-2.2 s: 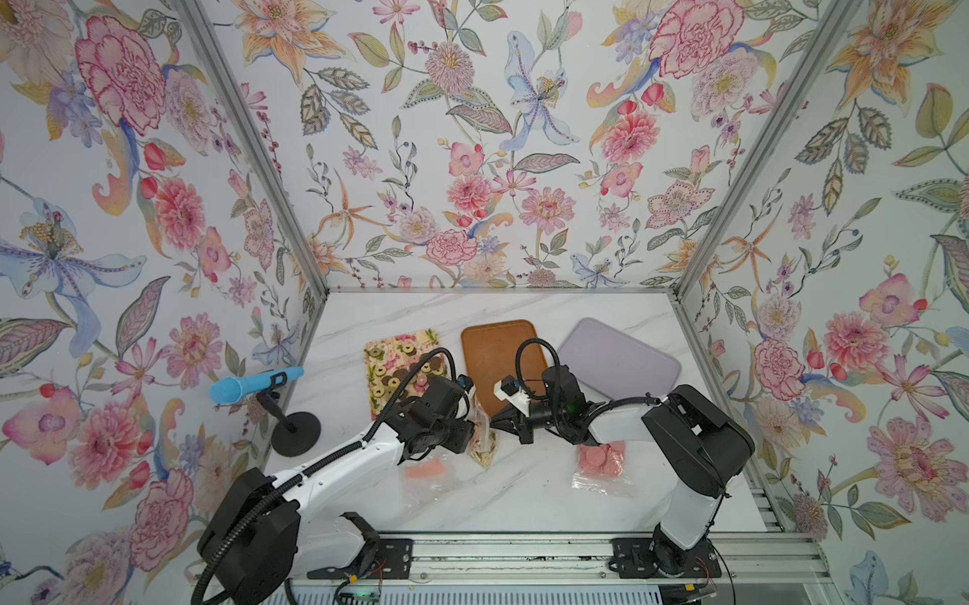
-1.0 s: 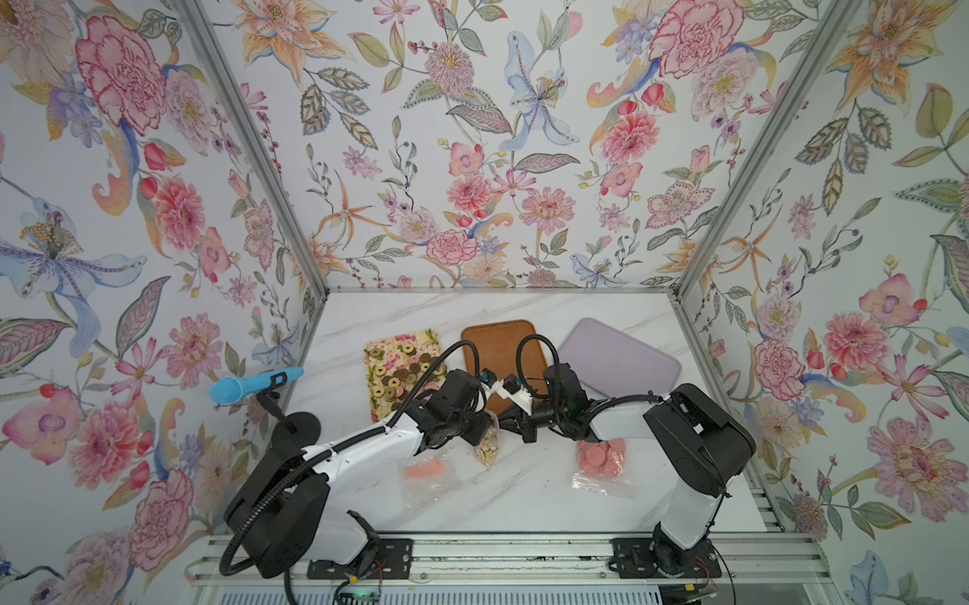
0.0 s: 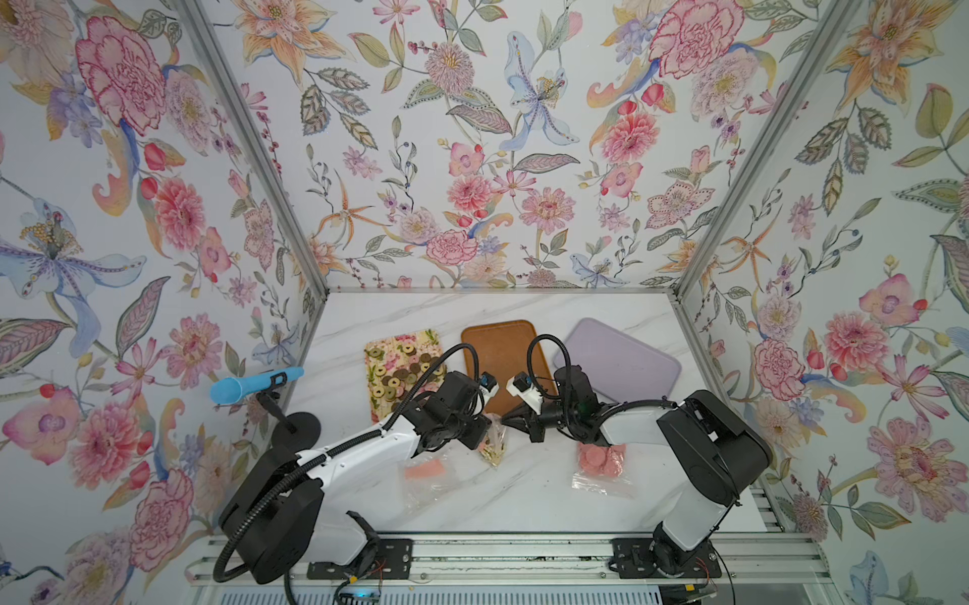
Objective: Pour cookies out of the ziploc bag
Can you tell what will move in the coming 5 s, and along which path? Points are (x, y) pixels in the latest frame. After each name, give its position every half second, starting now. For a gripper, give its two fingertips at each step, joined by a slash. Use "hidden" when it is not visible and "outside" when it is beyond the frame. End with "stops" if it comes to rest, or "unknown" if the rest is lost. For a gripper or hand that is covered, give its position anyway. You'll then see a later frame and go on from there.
clear ziploc bag with pink label: (491, 442) (493, 438) (492, 434) (483, 434) (480, 432) (479, 430) (478, 430) (480, 430) (479, 429) (480, 426) (485, 423)
robot's right gripper: (501, 421)/(501, 421) (506, 422)/(507, 422) (514, 421)/(514, 421) (520, 410)/(526, 402) (480, 419)/(489, 407) (484, 417)/(494, 407) (483, 408)/(493, 397) (477, 404)/(486, 394) (478, 406)/(482, 401) (488, 401)/(488, 401) (500, 394)/(500, 394)

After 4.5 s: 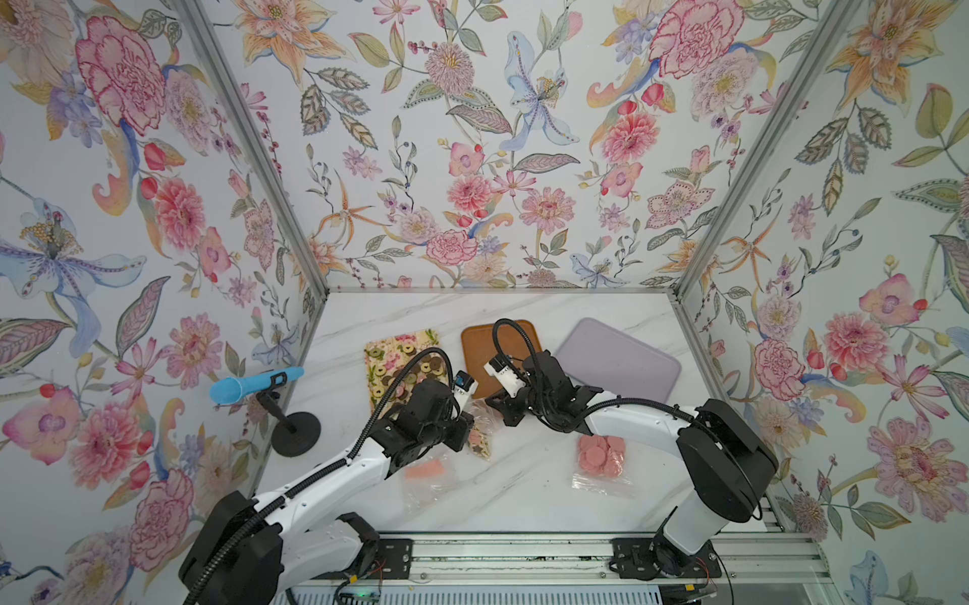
robot's left gripper: (471, 419)/(472, 419) (474, 421)/(474, 421) (465, 416)/(477, 423) (471, 404)/(487, 407) (477, 401)/(493, 397) (494, 407)/(495, 407) (486, 400)/(487, 400) stops
robot's right gripper: (487, 401)/(487, 401) (499, 395)/(499, 394) (506, 391)/(506, 391) (508, 391)/(508, 391) (509, 391)/(509, 391) (507, 392)/(507, 392) (515, 387)/(515, 387) (518, 383)/(528, 375) (499, 412)/(508, 397) (496, 412)/(505, 398) (493, 401)/(493, 401)

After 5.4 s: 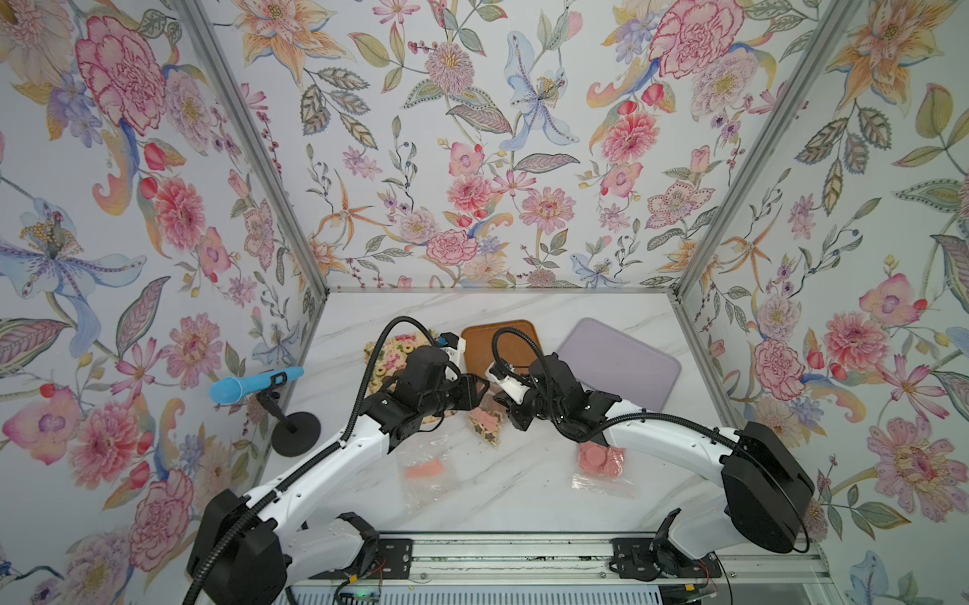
clear ziploc bag with pink label: (489, 411) (468, 389) (495, 365) (502, 365) (507, 366) (507, 366) (507, 366) (504, 361) (503, 357) (505, 358) (508, 363)
small beige and brown cookies: (486, 428) (468, 401) (484, 380) (492, 380) (497, 380) (497, 380) (497, 380) (497, 373) hidden hidden hidden
robot's left gripper: (474, 384)/(488, 384) (440, 385)/(455, 384) (454, 379)/(469, 378) (477, 376)/(488, 375) (486, 394)/(497, 395) (487, 400)/(498, 400) (494, 398)/(495, 398) (489, 388)/(490, 389) (481, 364)/(481, 364) (484, 359)/(485, 359) (489, 358)/(489, 358)
robot's right gripper: (495, 397)/(495, 397) (468, 370)/(468, 370) (509, 350)/(509, 350) (522, 360)/(522, 360) (525, 361)/(525, 361) (525, 361)/(525, 361) (525, 362)/(526, 362) (520, 361)/(520, 361) (505, 353)/(506, 353) (504, 352)/(505, 352) (507, 345)/(509, 345)

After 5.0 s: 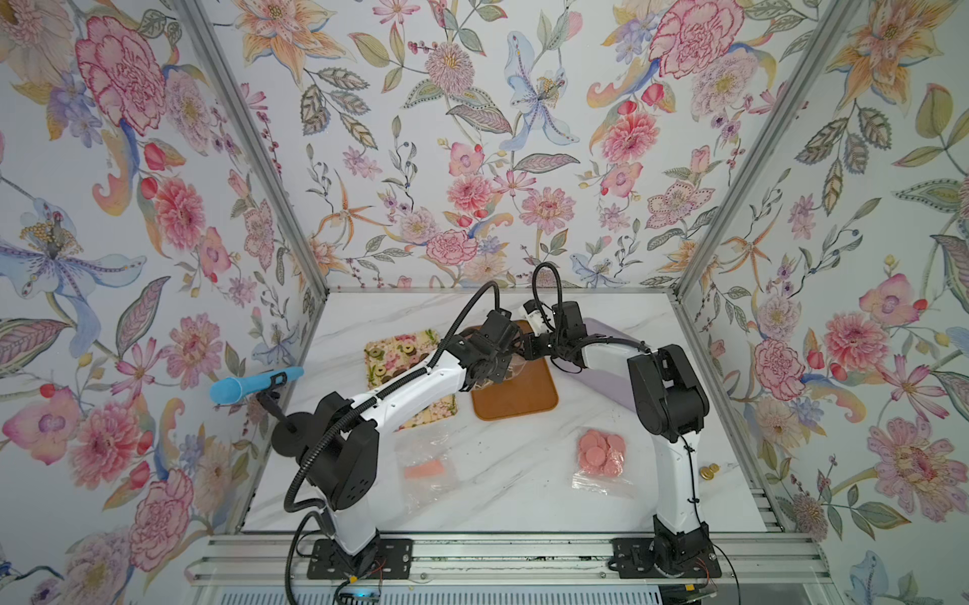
robot's left gripper: (489, 358)/(489, 358) (488, 361)/(489, 361) (488, 362)/(488, 363) (487, 365)/(487, 365) (486, 365)/(486, 365) (483, 371)/(483, 372) (492, 389)/(493, 389) (502, 377)/(502, 377) (506, 354)/(507, 354) (508, 346)/(508, 346) (508, 336)/(508, 336)
robot's right gripper: (507, 345)/(510, 345) (517, 349)/(521, 348) (527, 362)/(535, 361) (526, 365)/(536, 364) (522, 367)/(523, 367) (520, 359)/(520, 359) (515, 343)/(515, 343) (507, 332)/(507, 332) (509, 334)/(512, 335) (524, 325)/(531, 324) (502, 365)/(512, 360)

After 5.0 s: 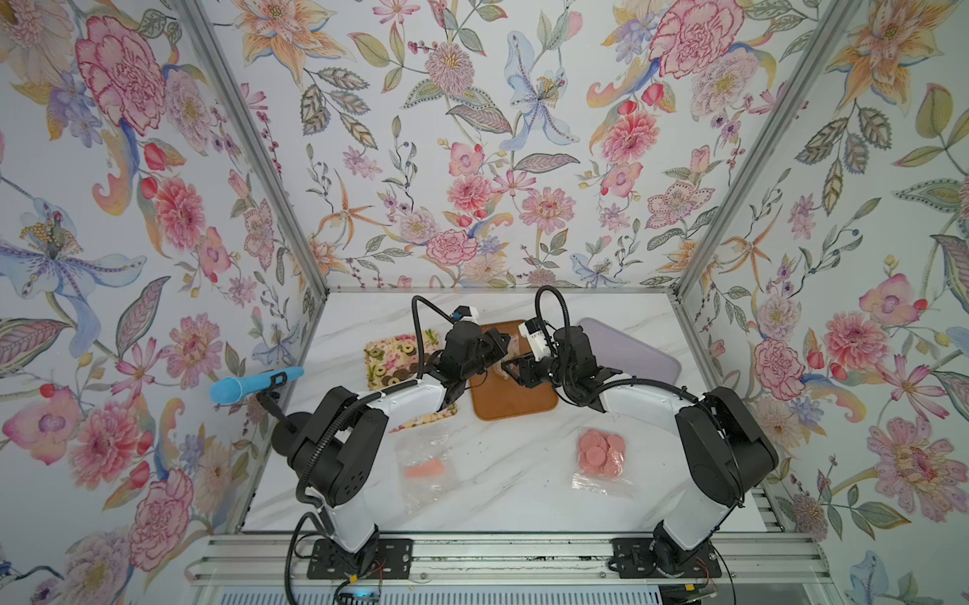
robot's left gripper: (508, 336)/(508, 336) (508, 335)/(508, 334) (508, 335)/(508, 334) (508, 334)/(508, 334) (505, 333)/(505, 333) (507, 330)/(507, 330) (511, 324)/(511, 323) (511, 323)/(511, 323) (511, 323)/(511, 323) (502, 320)/(502, 320) (494, 316)/(494, 316)
robot's right gripper: (502, 365)/(512, 360) (500, 368)/(510, 363) (504, 371)/(510, 369) (504, 375)/(504, 375) (509, 371)/(509, 371) (516, 362)/(516, 362) (515, 359)/(515, 359) (516, 355)/(517, 355) (519, 354)/(519, 354) (520, 335)/(520, 335) (510, 339)/(510, 339)

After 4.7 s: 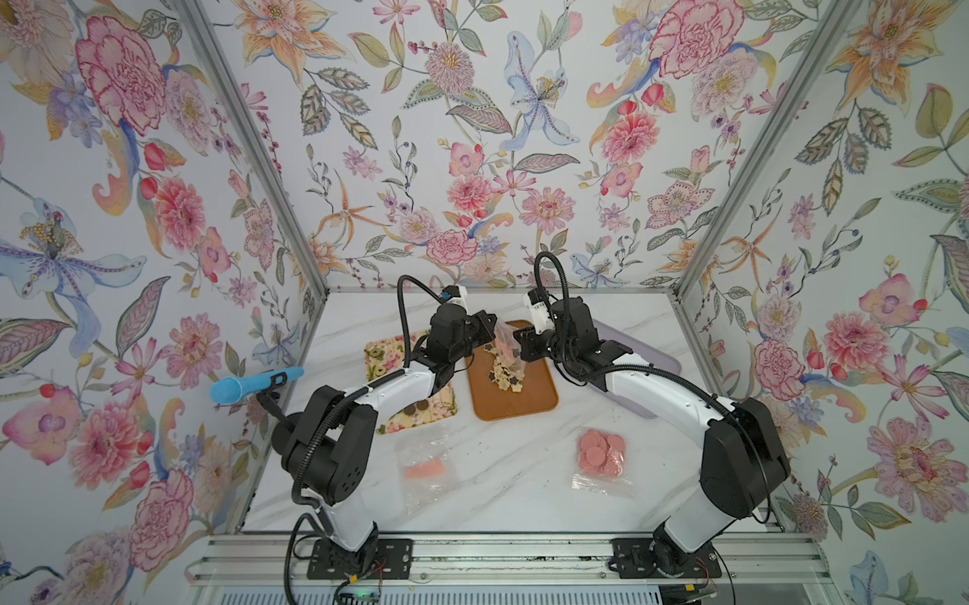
clear ziploc bag with pink label: (507, 345) (505, 341) (503, 337) hidden hidden hidden hidden (509, 475) stops
robot's left gripper: (495, 317)/(495, 316) (493, 315)/(493, 315) (492, 305)/(492, 305) (488, 308)/(488, 308) (461, 356)/(461, 356) (497, 446)/(497, 446) (528, 465)/(528, 466) (537, 470)/(543, 473) (533, 445)/(549, 452) (550, 442)/(564, 451) (576, 473)/(590, 481)
robot's right gripper: (515, 334)/(515, 334) (509, 339)/(509, 339) (514, 333)/(514, 333) (505, 354)/(514, 348) (532, 383)/(560, 363) (567, 394)/(599, 379) (576, 399)/(609, 385) (577, 399)/(610, 386) (567, 406)/(596, 396) (574, 406)/(608, 409) (603, 396)/(635, 406)

